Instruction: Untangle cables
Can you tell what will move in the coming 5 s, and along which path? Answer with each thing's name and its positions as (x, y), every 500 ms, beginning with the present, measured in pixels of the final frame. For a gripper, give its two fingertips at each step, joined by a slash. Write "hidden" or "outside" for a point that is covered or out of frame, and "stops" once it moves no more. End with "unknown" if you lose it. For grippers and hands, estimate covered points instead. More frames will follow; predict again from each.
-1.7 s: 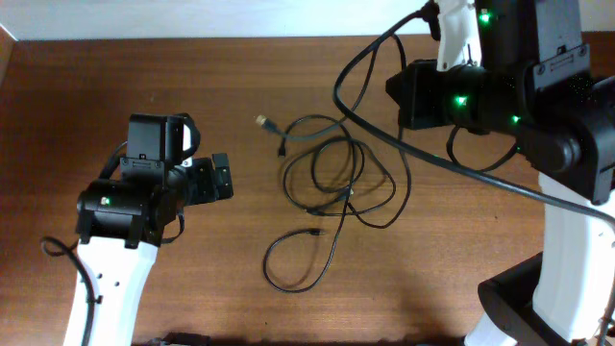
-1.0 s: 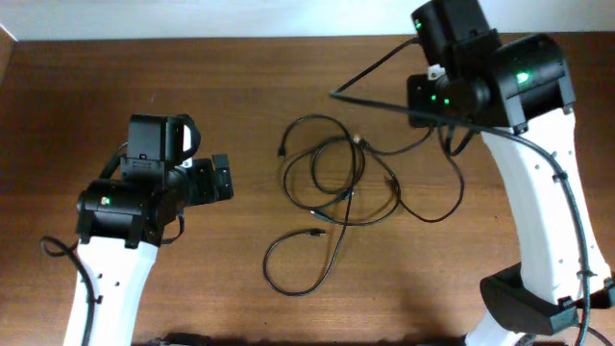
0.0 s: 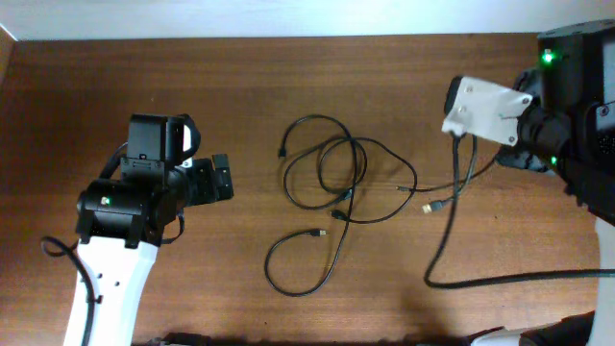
black USB cable with gold plug: (466, 173) (501, 155) (535, 137) (431, 150) (532, 179) (475, 126) (502, 133) (502, 146) (502, 152) (509, 159) (557, 128)
thick black cable: (347, 178) (373, 176) (398, 174) (389, 175) (401, 184) (398, 185) (397, 185) (397, 185) (397, 185) (337, 168) (319, 164)
thin black cable: (316, 209) (320, 209) (324, 209) (325, 210) (325, 210) (325, 210) (325, 210) (325, 210) (325, 210) (276, 196) (263, 192)
robot's left gripper: (171, 181)/(225, 173) (171, 181)/(225, 173) (171, 181)/(225, 173) (171, 181)/(225, 173) (171, 181)/(225, 173) (171, 176)/(225, 167) (282, 159)/(324, 172) (333, 183)/(374, 198) (334, 177)/(374, 189) (246, 162)/(286, 160) (256, 169)/(297, 167)
robot's right gripper: (511, 105)/(511, 105) (537, 114)/(537, 114) outside (459, 119)/(459, 119) outside (517, 88)/(517, 88) (549, 94)/(549, 94) (544, 109)/(544, 109) (543, 114)/(543, 114) (549, 120)/(549, 120) outside

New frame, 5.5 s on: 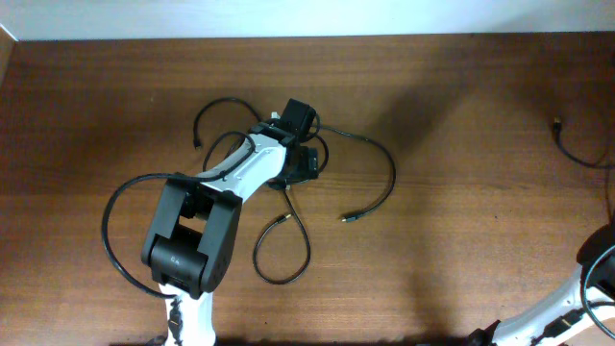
thick black cable: (319, 164) (319, 164) (320, 165) (323, 168) (323, 168) (323, 168) (325, 168) (341, 149) (378, 82) (382, 84) (390, 82)
thin black cable: (263, 192) (263, 192) (263, 192) (263, 192) (263, 192) (263, 192) (263, 192) (283, 179) (364, 126) stops
robot's left gripper: (266, 172)/(307, 171) (266, 172)/(307, 171) (271, 174)/(312, 174) (246, 159)/(293, 160) (231, 159)/(280, 164) (218, 158)/(266, 164) (218, 158)/(266, 164) (218, 158)/(266, 164) (218, 158)/(266, 164) (218, 158)/(266, 164) (306, 106)/(344, 123)
robot's right gripper: outside outside (468, 91)/(515, 102) (388, 119)/(430, 120) (378, 160)/(417, 158) (368, 169)/(395, 165) (377, 167)/(394, 164) (408, 123)/(408, 123) (490, 14)/(490, 14) (491, 28)/(491, 28) (470, 28)/(470, 28)

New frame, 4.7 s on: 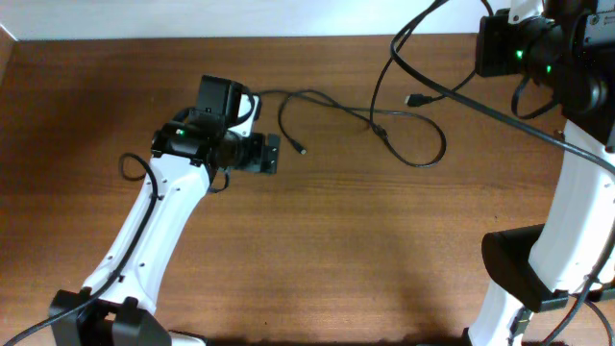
thick black cable: (384, 85) (396, 80) (402, 77) (371, 79) (330, 86) (314, 87) (324, 100) (370, 84) (405, 61) (429, 44) (476, 42)
thin black cable: (367, 125) (367, 125) (367, 126) (368, 127) (374, 148) (369, 153) (380, 170) (431, 153) (416, 156) (364, 185) (346, 194)
robot's left gripper: (230, 148)/(277, 154) (355, 116)/(383, 140) (386, 103)/(402, 120) (394, 101)/(394, 101) (374, 66)/(374, 66) (326, 23)/(326, 23) (365, 50)/(366, 52) (292, 102)/(334, 116) (306, 117)/(335, 147) (307, 122)/(335, 155) (307, 122)/(335, 155)
robot's right gripper: (489, 30)/(489, 30) (498, 25)/(498, 25) (496, 24)/(496, 24) (517, 23)/(542, 25) (468, 49)/(513, 33) (371, 101)/(382, 59) (365, 82)/(365, 82) (417, 2)/(417, 2) outside outside outside

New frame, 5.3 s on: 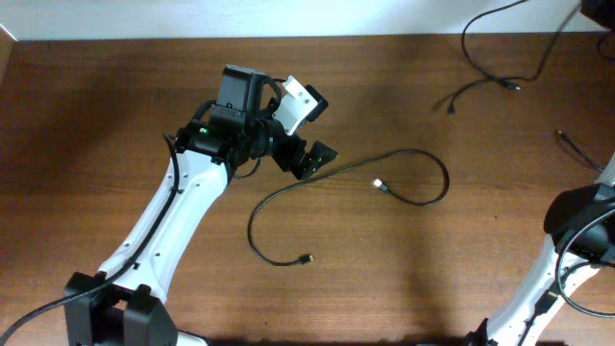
thick black cable: (514, 46) (538, 86) (544, 96) stops
thin black cable: (346, 194) (346, 194) (346, 194) (346, 194) (346, 194) (346, 194) (346, 193) (350, 187) (385, 163) (427, 123) (467, 132)
robot's left gripper: (307, 123)/(335, 155) (307, 123)/(336, 155) (307, 123)/(336, 155) (296, 129)/(328, 157) (179, 137)/(221, 133) stops
robot's right gripper: outside outside (549, 72)/(599, 93) (390, 118)/(436, 111) (353, 118)/(400, 131) (323, 142)/(352, 169) (329, 157)/(347, 174) (336, 165)/(336, 165) (385, 109)/(385, 109) (451, 45)/(451, 45) (476, 53)/(476, 53)

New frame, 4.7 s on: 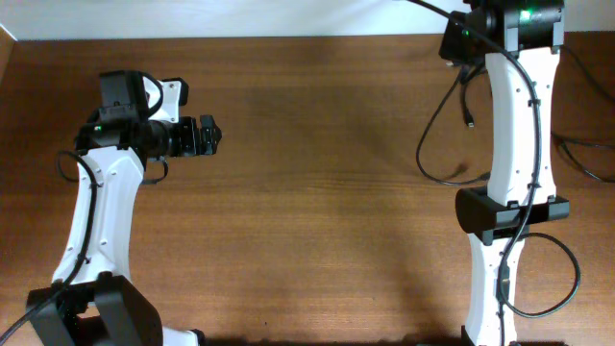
thin black cable: (456, 123) (476, 139) (538, 231) (538, 259) (530, 265) (524, 269) stops
robot's left gripper: (178, 137)/(221, 133) (178, 137)/(221, 133) (177, 137)/(220, 133) (177, 137)/(220, 133) (177, 137)/(220, 133) (177, 137)/(220, 133) (177, 137)/(220, 133) (177, 137)/(220, 133) (177, 137)/(220, 133) (164, 114)/(214, 118) (172, 157)/(227, 170)
robot's right gripper: (468, 48)/(469, 48) (496, 74)/(496, 74) (579, 178)/(579, 178) outside outside (602, 182)/outside (463, 136)/(510, 153) (454, 138)/(502, 152) stops

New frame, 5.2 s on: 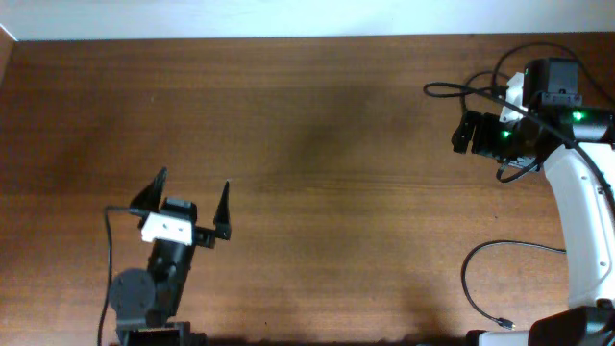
robot's left gripper: (169, 167)/(226, 181) (174, 193)/(230, 206) (185, 205)/(236, 216) stops
robot's right gripper: (454, 138)/(502, 151) (454, 138)/(502, 151) (454, 138)/(502, 151) (454, 138)/(502, 151) (454, 138)/(502, 151) (454, 138)/(502, 151) (463, 124)/(513, 134) (452, 175)/(501, 172) (446, 200)/(493, 198) (445, 208)/(494, 206) (444, 210)/(496, 204)

